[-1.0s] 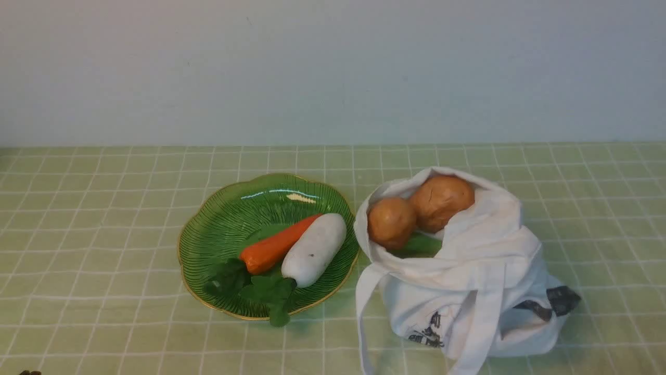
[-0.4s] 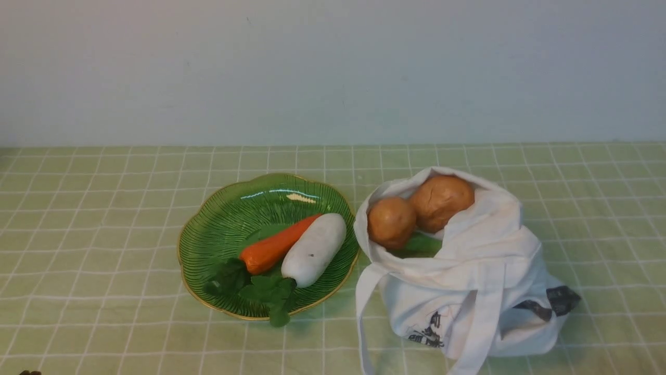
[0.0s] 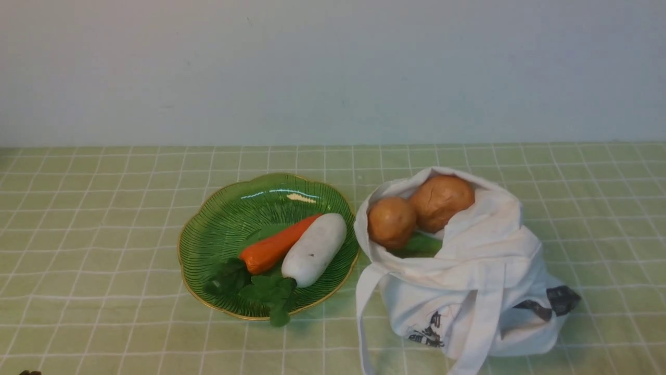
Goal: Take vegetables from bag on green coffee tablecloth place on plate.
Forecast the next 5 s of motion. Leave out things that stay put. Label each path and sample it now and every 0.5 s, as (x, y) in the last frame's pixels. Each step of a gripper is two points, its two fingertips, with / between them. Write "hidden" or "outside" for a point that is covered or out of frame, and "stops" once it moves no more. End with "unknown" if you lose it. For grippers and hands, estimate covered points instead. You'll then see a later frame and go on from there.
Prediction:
smaller brown potato: (392, 222) (392, 222) (392, 222) (392, 222) (392, 222) (392, 222) (392, 223) (393, 221) (403, 181) (275, 198) (236, 219)
robot's right gripper: outside outside outside (586, 151)/(587, 151) (430, 199)/(438, 195) (372, 207)/(411, 187) (374, 214)/(416, 195) (378, 221)/(408, 207) (398, 166)/(432, 152) (227, 165)/(261, 151) (228, 224)/(258, 209)

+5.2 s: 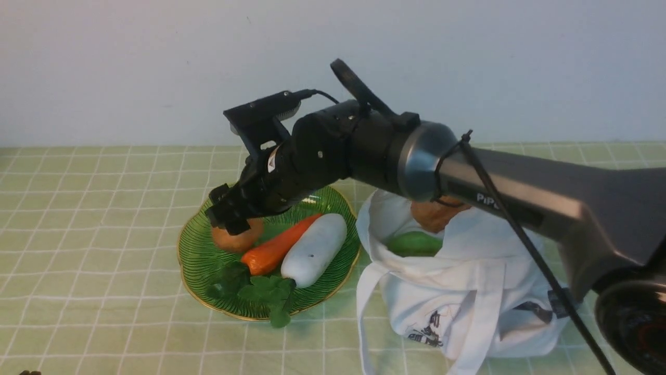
smaller brown potato: (238, 227) (253, 216) (258, 207) stops
robot's right gripper: (221, 218)/(261, 198) (272, 104)/(290, 93) outside outside outside outside outside outside stops

